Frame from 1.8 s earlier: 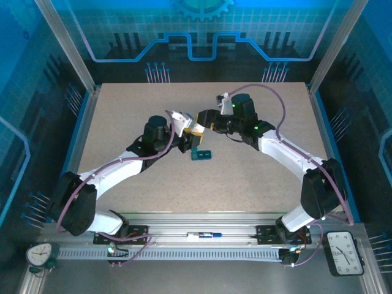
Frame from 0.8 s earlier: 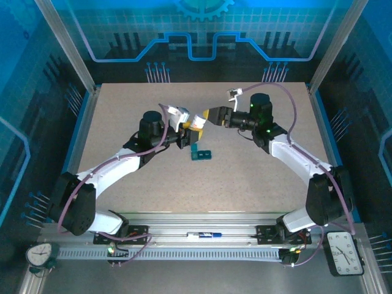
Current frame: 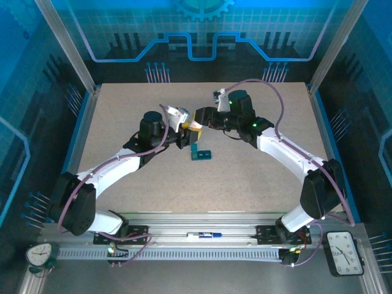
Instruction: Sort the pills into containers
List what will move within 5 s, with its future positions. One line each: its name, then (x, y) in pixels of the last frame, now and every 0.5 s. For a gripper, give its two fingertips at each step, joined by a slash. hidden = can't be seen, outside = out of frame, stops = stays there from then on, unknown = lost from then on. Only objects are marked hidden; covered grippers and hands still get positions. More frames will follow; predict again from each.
robot's right gripper: (194, 116)/(200, 118) (199, 113)/(202, 113) (204, 106)/(212, 110) (195, 111)/(205, 115) (195, 114)/(201, 115) (201, 115)/(207, 114) (197, 109)/(206, 113) (195, 113)/(201, 115) (198, 114)/(203, 113) (207, 105)/(217, 109) (200, 114)/(210, 119)

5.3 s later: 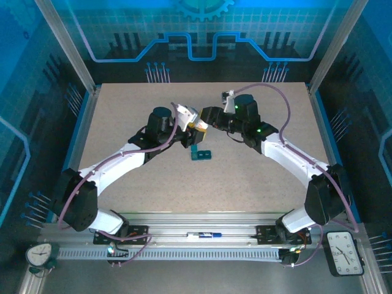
white pill bottle: (200, 129) (198, 121) (200, 126) (202, 129) (202, 130) (198, 121) (201, 127) (202, 129) (200, 127) (197, 125) (194, 122)
robot's left gripper: (199, 126)/(205, 132) (199, 122)/(204, 127) (199, 126)/(204, 131) (200, 127)/(206, 134) (201, 129)/(207, 134) (198, 122)/(203, 127) (201, 127)/(206, 133) (201, 128)/(206, 134) (201, 129)/(206, 134) (200, 125)/(205, 130) (192, 123)/(198, 128)
robot's right gripper: (200, 114)/(206, 116) (201, 114)/(207, 114) (208, 110)/(217, 114) (201, 115)/(209, 119) (202, 117)/(207, 117) (209, 116)/(217, 116) (204, 110)/(214, 114) (202, 116)/(207, 118) (206, 115)/(209, 115) (219, 114)/(224, 115) (238, 132)/(245, 134)

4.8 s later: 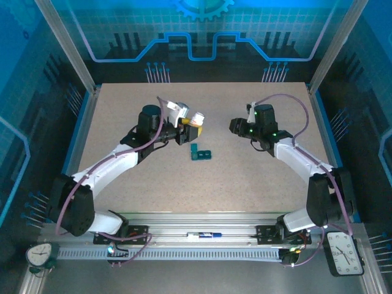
white pill bottle: (195, 123) (191, 121) (190, 122) (189, 123) (186, 126) (183, 129) (182, 130) (182, 134) (182, 141) (184, 148) (187, 153)
robot's left gripper: (195, 124)/(200, 129) (190, 121)/(196, 126) (188, 123)/(195, 128) (188, 124)/(194, 128) (185, 123)/(192, 127) (179, 131)/(187, 134) (179, 131)/(186, 134) (180, 136)/(187, 139) (180, 142)/(187, 146) (179, 150)/(186, 153) (182, 156)/(189, 160)
robot's right gripper: (231, 124)/(238, 126) (242, 138)/(249, 140) (241, 143)/(252, 146) (235, 138)/(246, 141) (210, 134)/(215, 135) (206, 146)/(209, 146) (207, 153)/(210, 153) (207, 154)/(213, 154) (208, 155)/(220, 154) (205, 159)/(217, 156) (206, 161)/(218, 158)

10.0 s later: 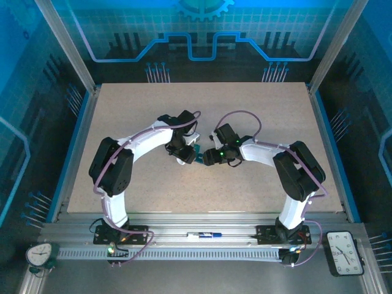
robot's left gripper: (182, 158)/(189, 162) (181, 159)/(188, 163) (182, 159)/(189, 163) (183, 158)/(190, 163) (182, 160)/(189, 164) (182, 159)/(189, 164) (182, 158)/(189, 163) (180, 161)/(187, 166) stops
robot's right gripper: (206, 160)/(218, 158) (204, 162)/(216, 160) (202, 162)/(213, 160) (209, 158)/(221, 156) (209, 152)/(220, 151) (209, 153)/(219, 153) (207, 157)/(216, 156) (205, 160)/(216, 159) (206, 158)/(217, 157) (203, 162)/(213, 160) (202, 165)/(213, 163)

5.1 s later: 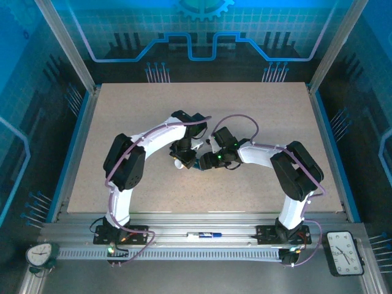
white pill bottle: (184, 162) (184, 162) (184, 163) (184, 162) (185, 160) (189, 147) (192, 131) (196, 123) (197, 124) (198, 125) (200, 126)
robot's left gripper: (179, 162)/(186, 167) (178, 163)/(185, 168) (179, 164)/(186, 169) (179, 162)/(186, 167) (181, 163)/(188, 167) (186, 145)/(194, 150) (189, 128)/(196, 134) (193, 118)/(200, 126) (194, 120)/(201, 127) (196, 121)/(203, 128) (197, 123)/(204, 130)
robot's right gripper: (202, 165)/(212, 163) (202, 165)/(212, 163) (202, 165)/(212, 163) (202, 165)/(212, 163) (202, 165)/(212, 163) (203, 157)/(213, 156) (222, 134)/(234, 135) (235, 134)/(251, 135) (238, 145)/(251, 145) (240, 146)/(249, 145) (240, 145)/(248, 144)

